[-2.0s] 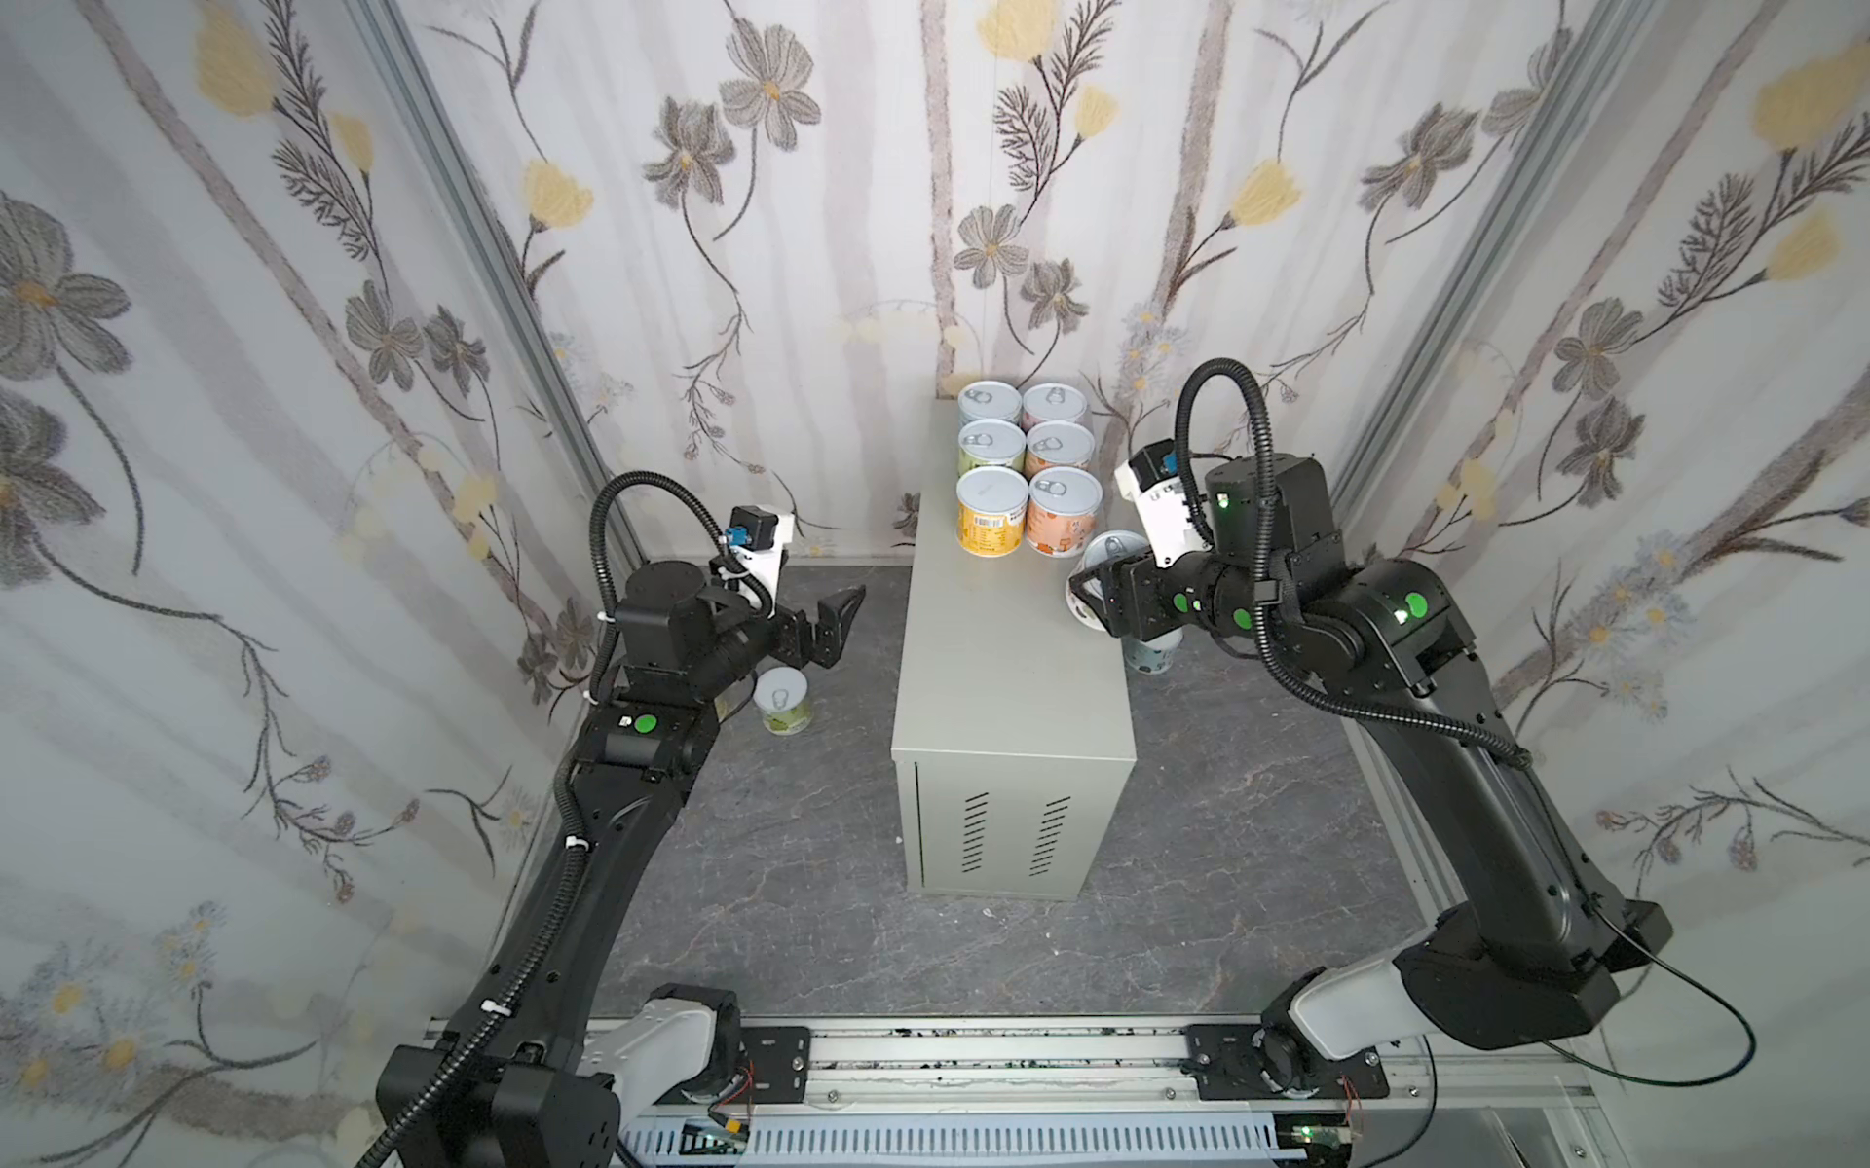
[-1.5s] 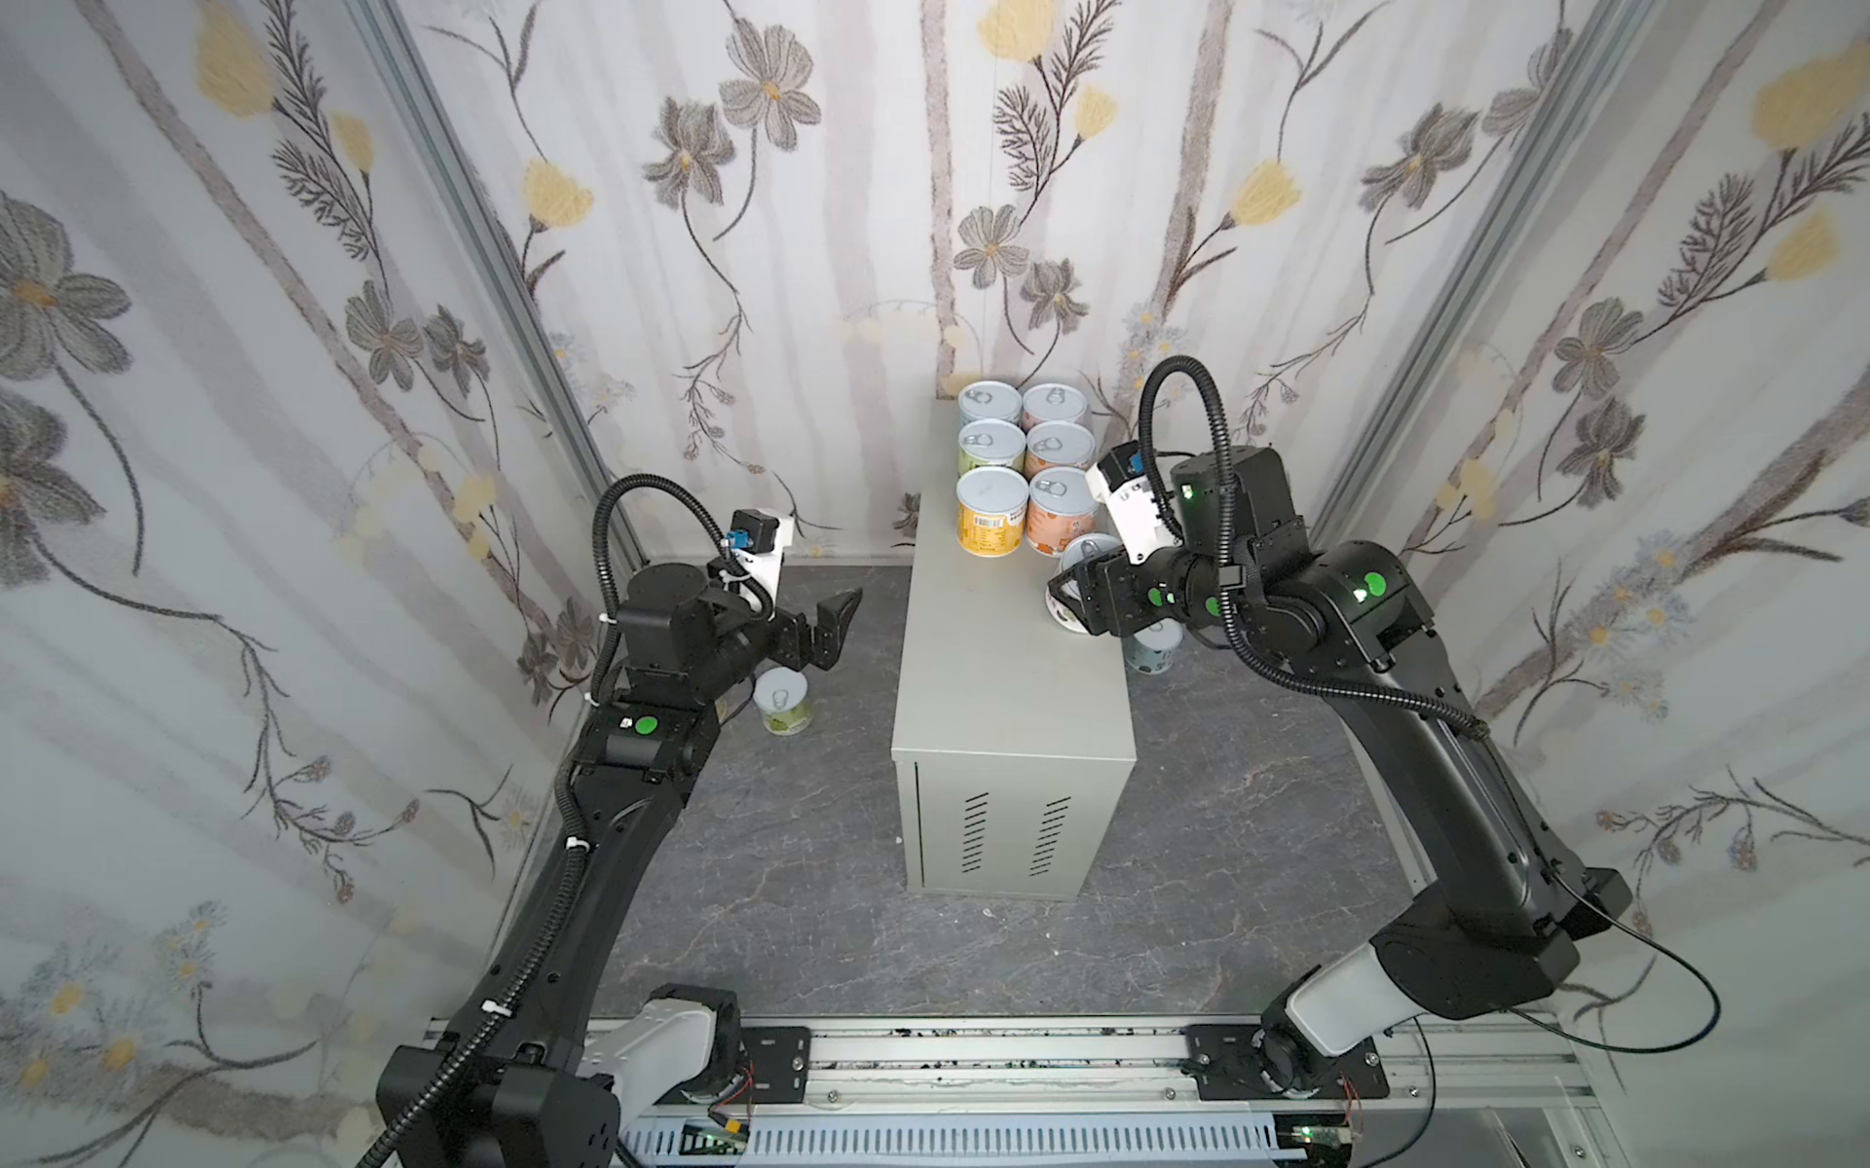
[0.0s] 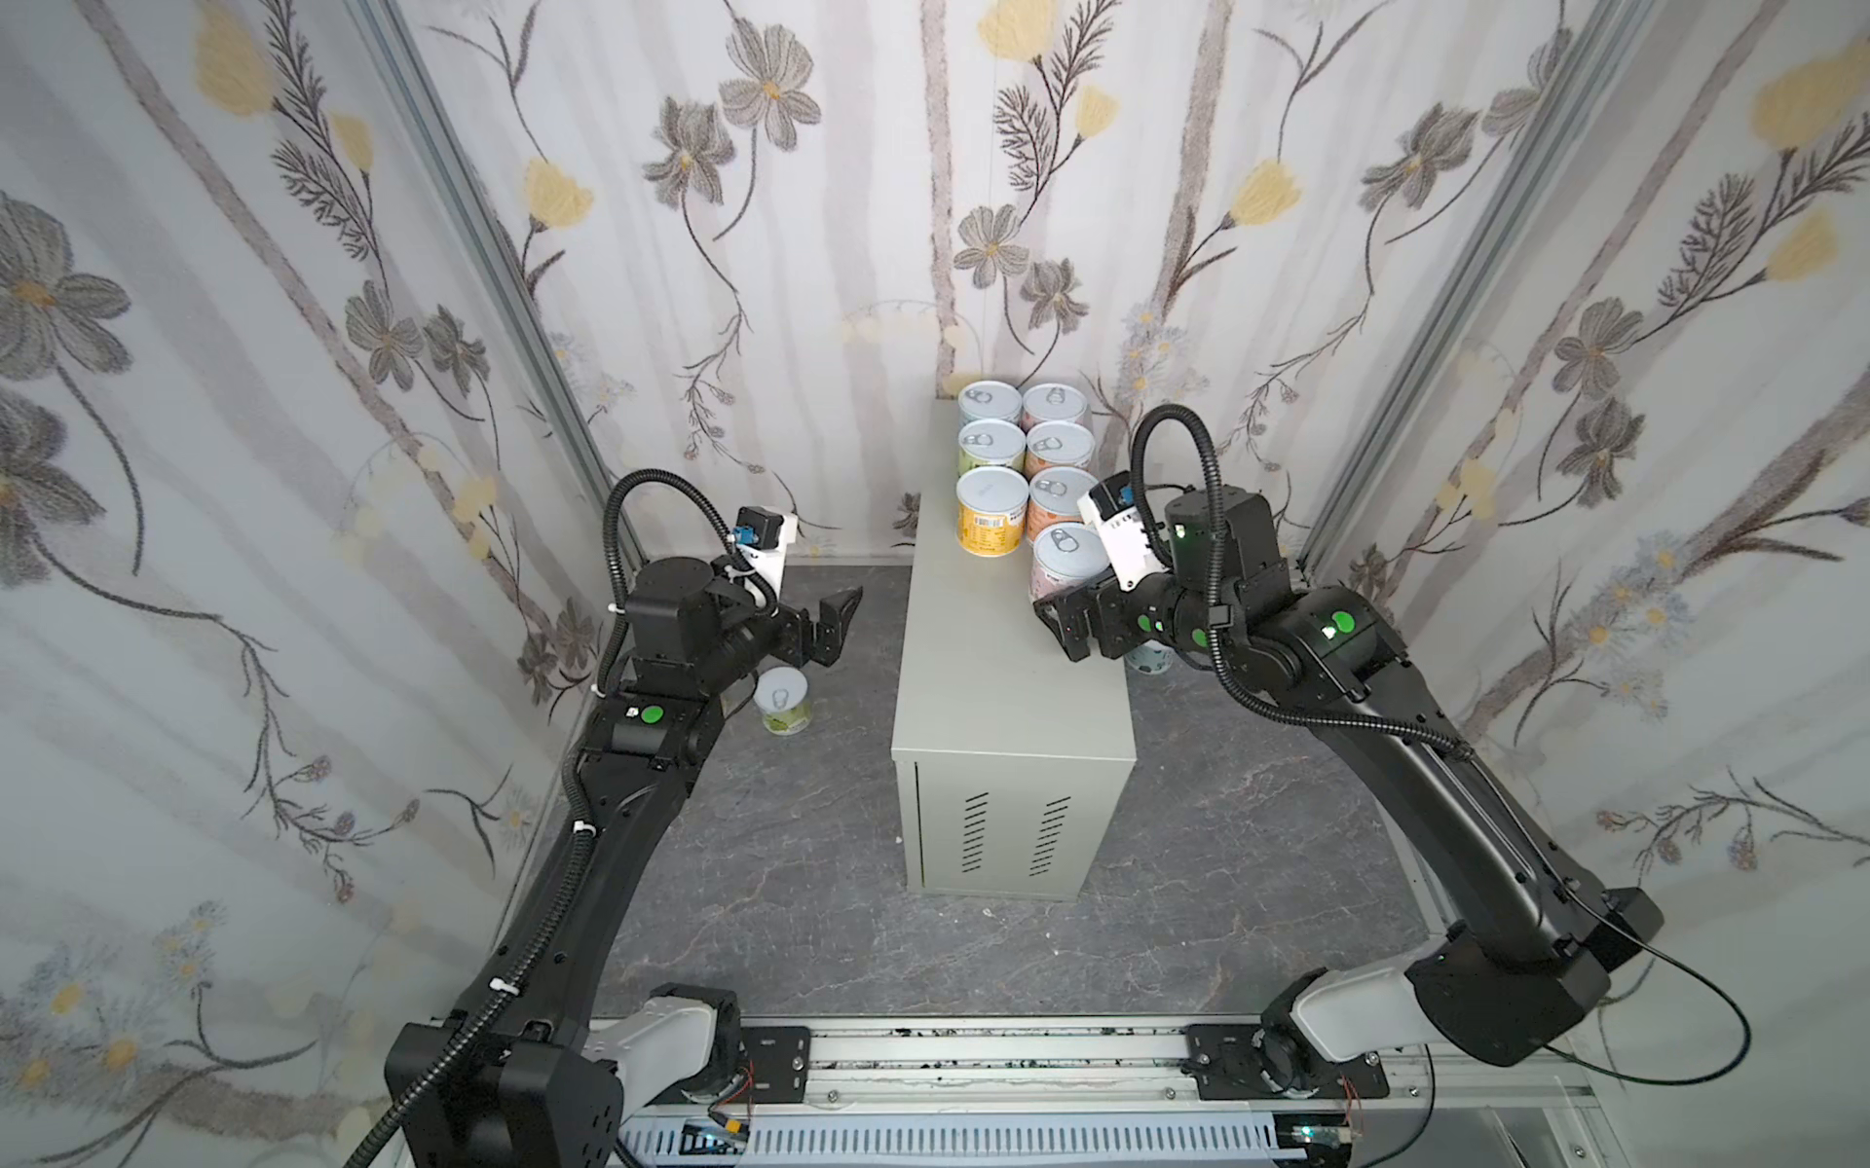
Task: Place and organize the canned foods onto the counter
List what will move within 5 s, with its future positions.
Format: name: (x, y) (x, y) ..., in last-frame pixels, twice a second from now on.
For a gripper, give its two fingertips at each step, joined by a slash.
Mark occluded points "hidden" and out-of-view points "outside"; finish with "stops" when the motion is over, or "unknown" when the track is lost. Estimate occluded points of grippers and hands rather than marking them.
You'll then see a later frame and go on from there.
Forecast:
robot's left gripper: (786, 560)/(859, 591) (792, 554)/(863, 585) (794, 556)/(865, 587) (794, 556)/(865, 587) (795, 556)/(866, 588) (795, 553)/(866, 585) (761, 590)/(838, 615) (763, 641)/(835, 656) (764, 670)/(832, 674) stops
robot's right gripper: (1038, 606)/(1111, 570) (1043, 610)/(1103, 578) (1042, 603)/(1098, 575) (1045, 601)/(1099, 575) (1051, 602)/(1105, 576) (1046, 607)/(1111, 576) (1099, 642)/(1175, 603) (1183, 580)/(1262, 564) (1159, 570)/(1229, 555) (1150, 574)/(1216, 561) (1141, 579)/(1204, 567)

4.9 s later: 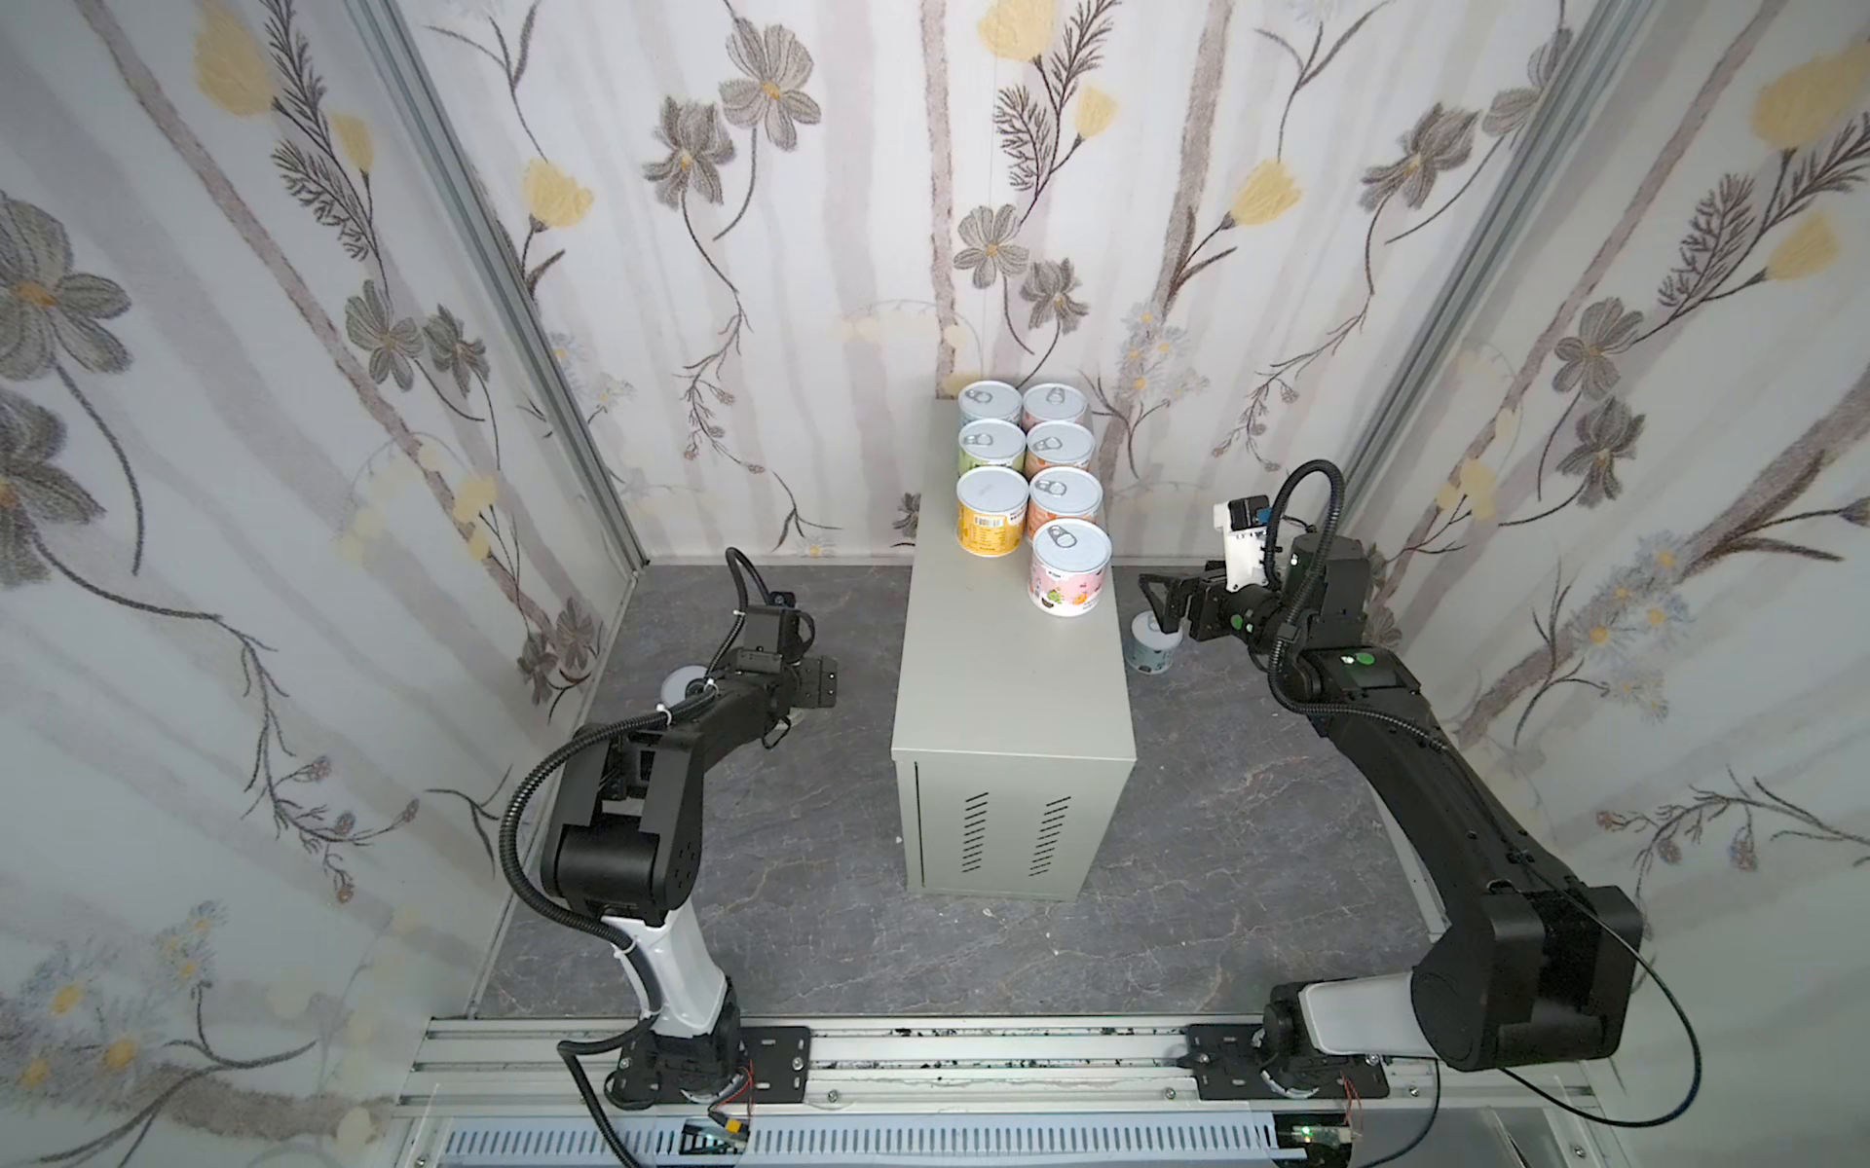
green can: (783, 701) (783, 701) (783, 701) (781, 697) hidden (780, 558) (852, 556) (932, 555) (973, 555) stops
robot's left gripper: (756, 674)/(823, 676) (748, 670)/(815, 672) (750, 690)/(815, 691) (761, 697)/(808, 698) (752, 654)/(803, 656) (759, 572)/(816, 580) (849, 542)/(898, 568) (936, 552)/(980, 586) (960, 546)/(1005, 584) (959, 550)/(1007, 591) (943, 555)/(997, 605)
robot's right gripper: (1142, 578)/(1205, 567) (1142, 579)/(1204, 567) (1140, 579)/(1202, 567) (1141, 581)/(1204, 569) (1156, 565)/(1223, 548) (1148, 565)/(1215, 531) (1107, 595)/(1167, 542) (1092, 612)/(1150, 558) (1087, 617)/(1143, 563) stops

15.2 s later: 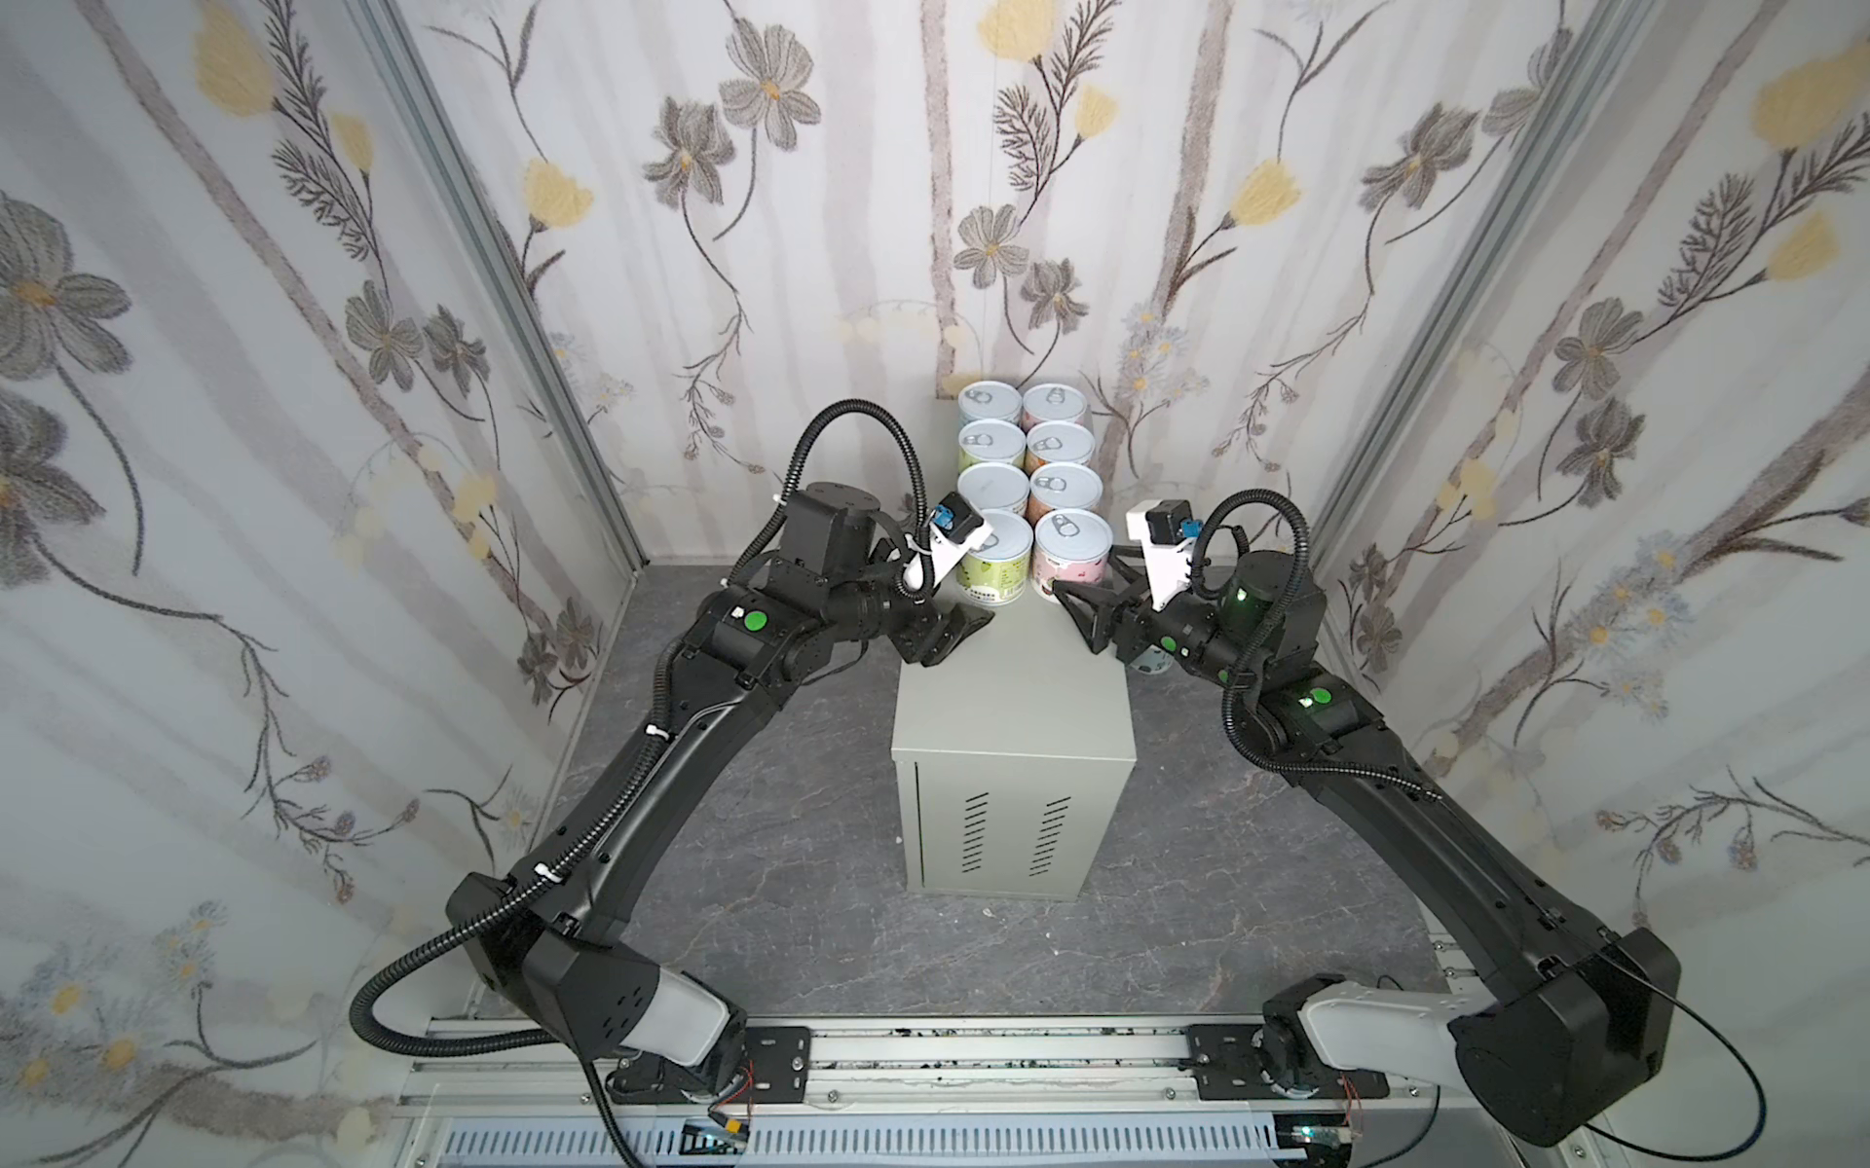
robot's left gripper: (956, 568)/(992, 617) (959, 568)/(994, 616) (956, 565)/(994, 616) (906, 538)/(967, 607) (796, 508)/(878, 557) (736, 519)/(823, 546) (746, 521)/(827, 542) (759, 518)/(836, 539) stops
robot's right gripper: (1055, 587)/(1101, 553) (1056, 588)/(1104, 554) (1056, 589)/(1105, 554) (1064, 610)/(1123, 560) (1192, 612)/(1271, 597) (1198, 639)/(1268, 649) (1159, 634)/(1218, 642) (1129, 629)/(1186, 630) stops

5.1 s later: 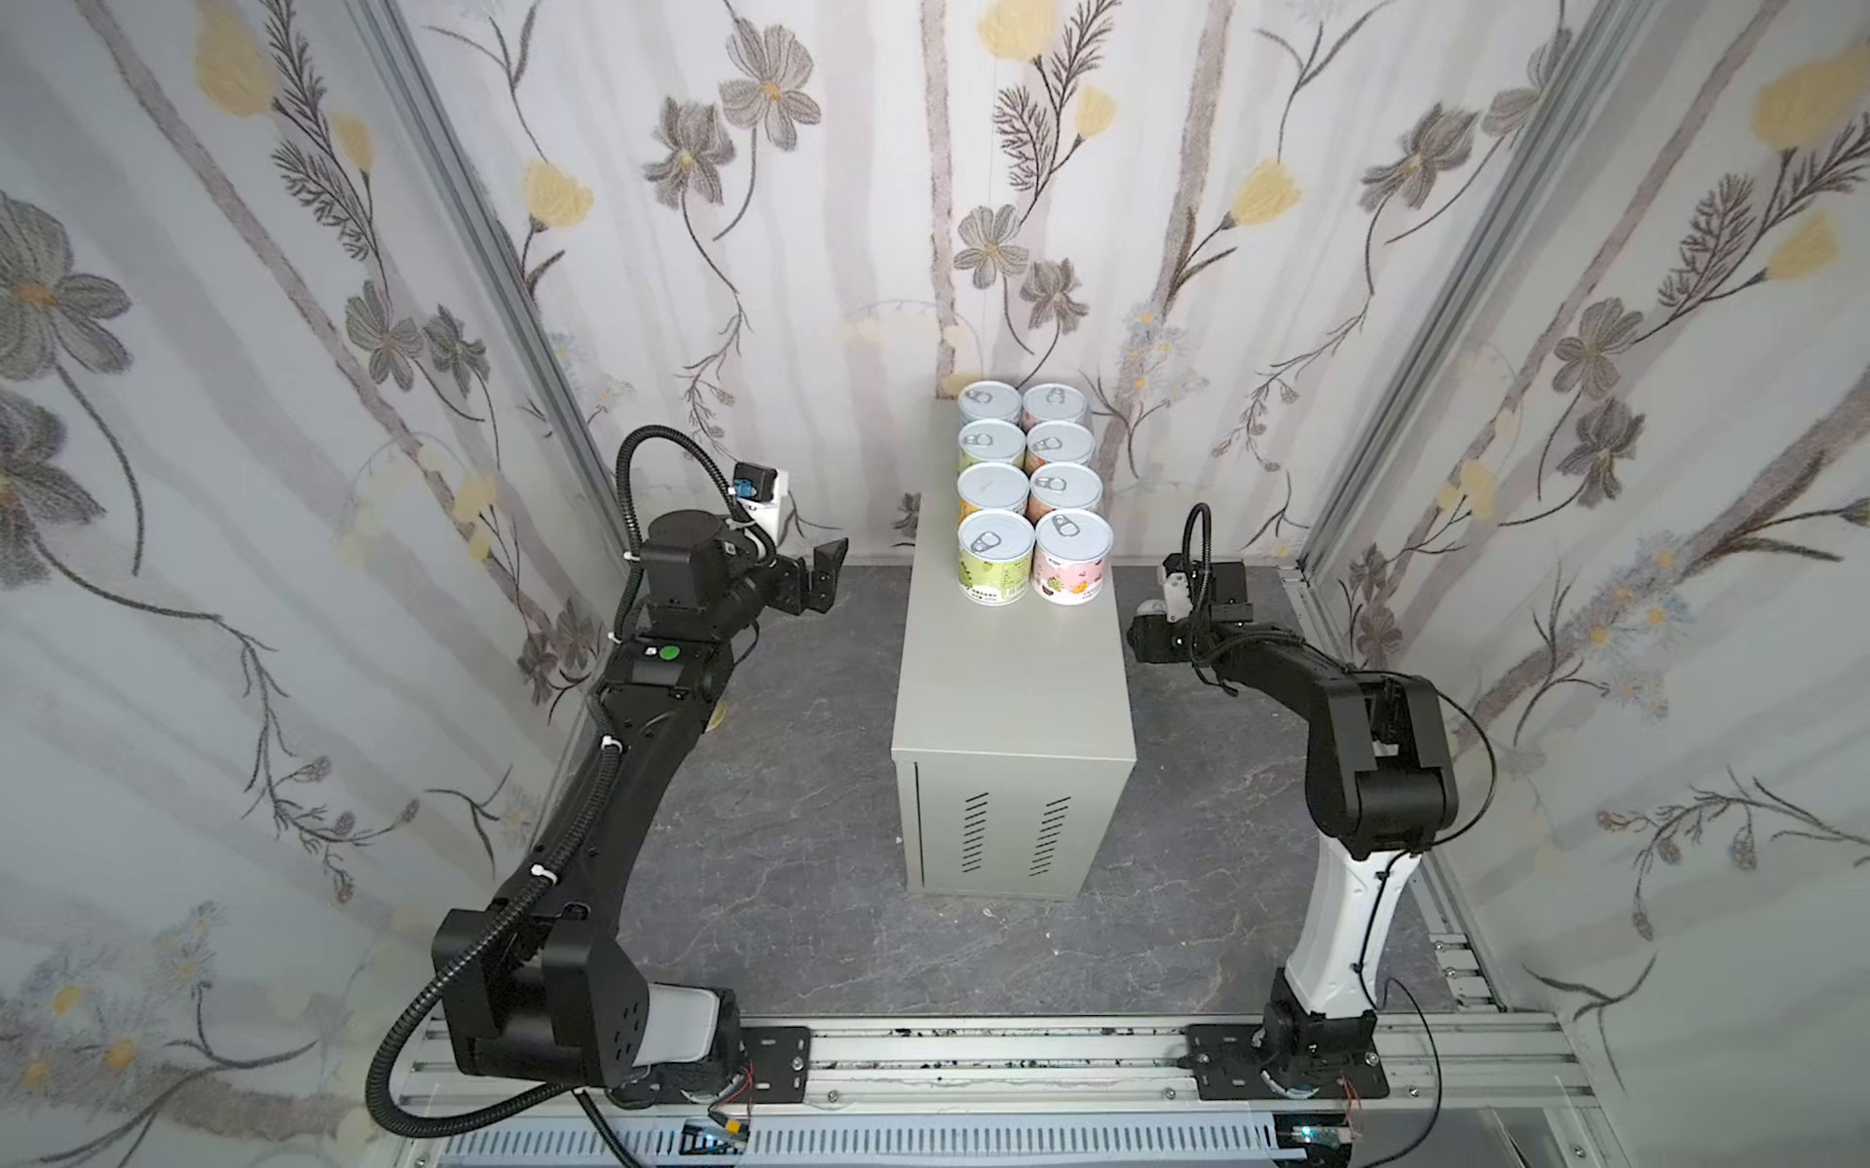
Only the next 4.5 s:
light blue can: (1154, 628) (1195, 587) (1164, 607) (1133, 628) (1102, 648) (1080, 637) stops
robot's left gripper: (769, 519)/(844, 543) (758, 516)/(836, 542) (759, 507)/(836, 536) (760, 500)/(837, 531) (757, 500)/(836, 532) (752, 504)/(832, 537) (748, 505)/(829, 539) (746, 505)/(828, 538) (746, 499)/(828, 534) (750, 483)/(831, 521)
robot's right gripper: (1132, 632)/(1175, 630) (1168, 591)/(1219, 585) (1185, 571)/(1246, 556) (1121, 643)/(1176, 610) (1071, 670)/(1124, 630) (1048, 655)/(1100, 617) (1044, 655)/(1100, 615) (1045, 679)/(1116, 627) (1061, 712)/(1133, 666) (1054, 705)/(1137, 665)

